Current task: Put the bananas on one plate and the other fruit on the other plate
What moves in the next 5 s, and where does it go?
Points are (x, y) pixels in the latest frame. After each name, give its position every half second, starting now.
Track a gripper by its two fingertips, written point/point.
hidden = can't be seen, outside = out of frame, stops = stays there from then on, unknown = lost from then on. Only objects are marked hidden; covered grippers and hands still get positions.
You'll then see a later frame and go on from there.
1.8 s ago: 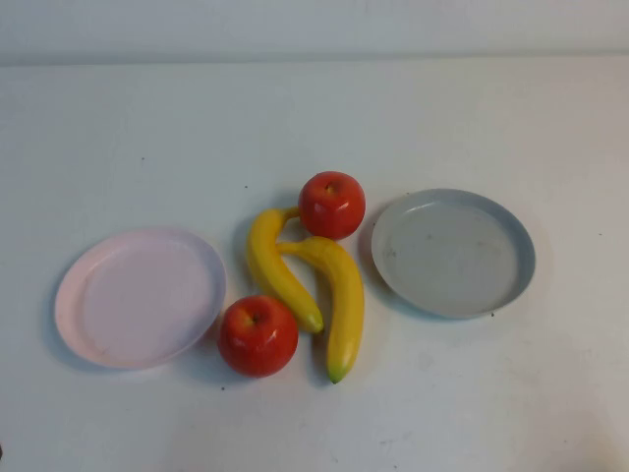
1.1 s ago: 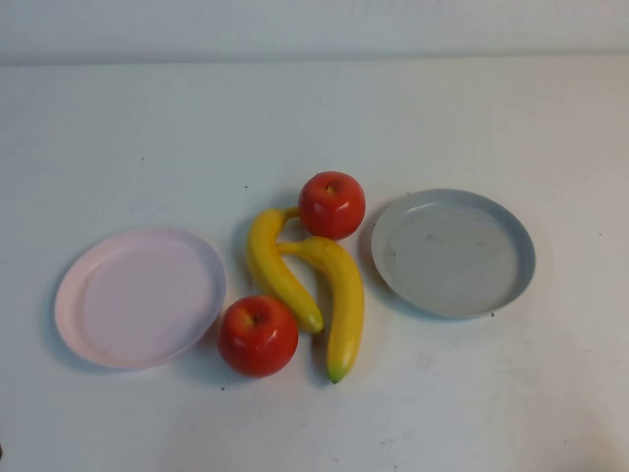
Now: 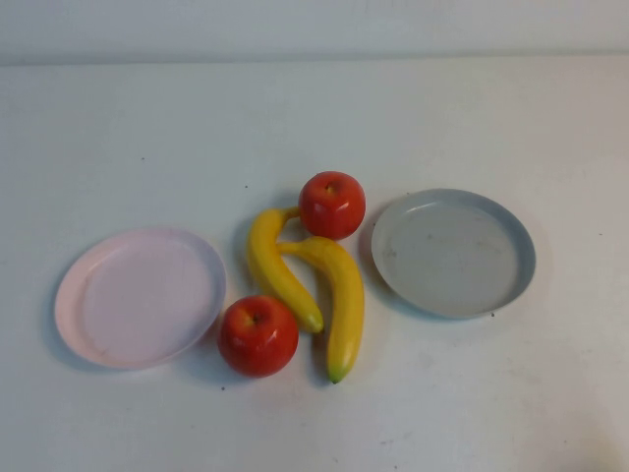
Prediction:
red apple: (258, 335) (258, 335) (258, 335) (258, 335) (258, 335) (260, 334) (262, 332) (258, 331) (195, 314) (110, 285) (114, 284)
robot's left gripper: outside outside (173, 305)/(173, 305) (265, 364)/(265, 364) (241, 310)/(285, 356) (236, 297)/(283, 341) (239, 303)/(284, 347) (248, 301)/(288, 338) (194, 256)/(240, 291) (92, 265)/(146, 291) (81, 247)/(144, 268)

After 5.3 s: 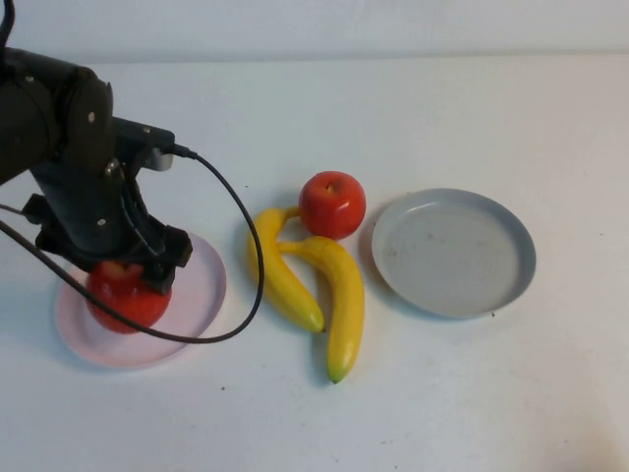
red apple: (129, 293) (129, 265) (125, 285) (121, 305) (117, 325) stops
robot's left gripper: (97, 265)/(161, 284) (102, 242)/(162, 263) (126, 213)/(183, 235) (92, 303)/(153, 322) (76, 252)/(144, 270) (247, 196)/(300, 219) (270, 194)/(322, 214) (284, 167)/(335, 186) (322, 174)/(365, 203) (315, 158)/(358, 190) (318, 173)/(359, 204)

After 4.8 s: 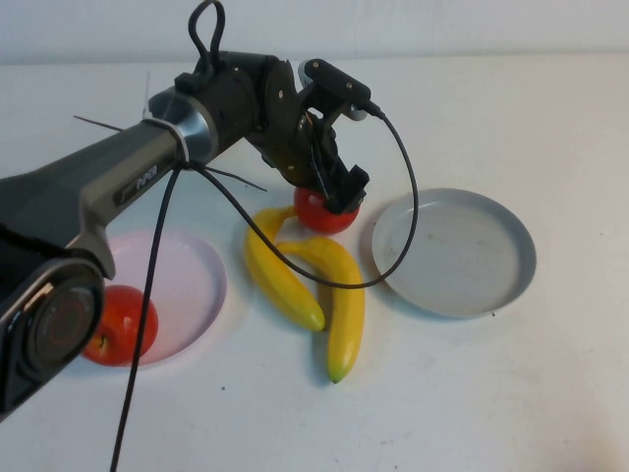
red apple: (116, 324) (116, 324) (116, 324) (116, 324) (99, 326) (116, 330) stops
red apple: (327, 201) (327, 201) (297, 182) (165, 253) (155, 264) stops
robot's left gripper: (317, 173)/(358, 204) (320, 176)/(356, 204) (282, 151)/(323, 179) (151, 222)/(198, 246) (124, 221)/(183, 247) (99, 161)/(142, 178) (29, 260)/(29, 261) (15, 266)/(16, 266) outside outside outside

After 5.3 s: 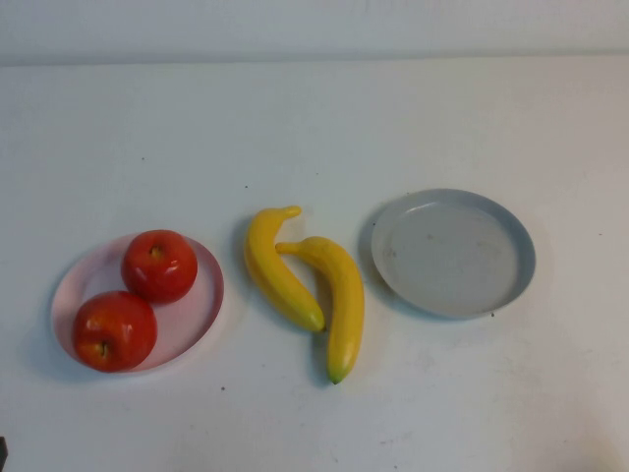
yellow banana: (339, 297) (339, 297) (339, 297) (339, 297) (339, 297) (339, 297) (339, 297) (340, 298) (366, 241) (442, 230) (492, 249)
robot's right gripper: outside outside outside outside (596, 331)/(596, 331) (350, 287)/(366, 280) (319, 262)/(352, 250) (326, 287)/(356, 275) (325, 234)/(351, 224) (449, 232)/(476, 224) (488, 228)/(516, 223)

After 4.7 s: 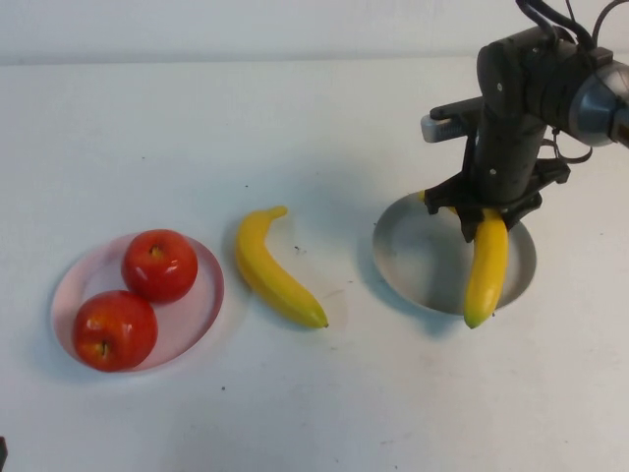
yellow banana: (482, 248) (499, 250) (486, 249) (486, 249) (486, 249) (486, 249) (486, 249) (490, 251) stops
yellow banana: (271, 269) (271, 269) (271, 269) (271, 269) (278, 268) (362, 157) (432, 244) (429, 253) stops
robot's right gripper: (470, 234)/(497, 228) (480, 231)/(517, 224) (334, 248)/(366, 231) (251, 280)/(279, 259) (270, 296)/(290, 279) (343, 171)/(373, 160) (413, 251)/(443, 247) (401, 261)/(444, 258) (429, 206)/(431, 205) (594, 288)/(594, 288) outside

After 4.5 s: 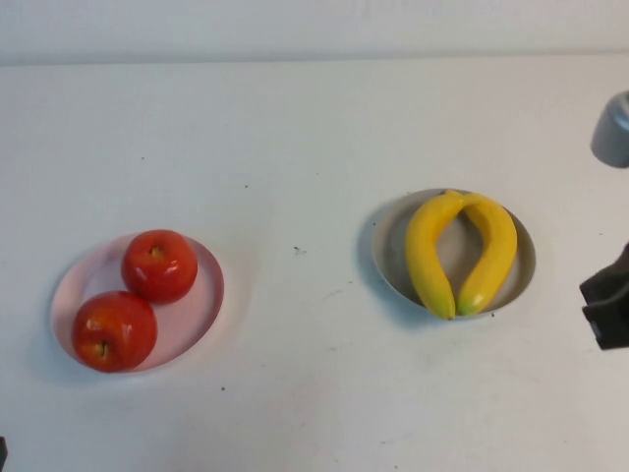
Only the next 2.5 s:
robot's right gripper: (594, 288)/(594, 288) outside outside outside outside outside

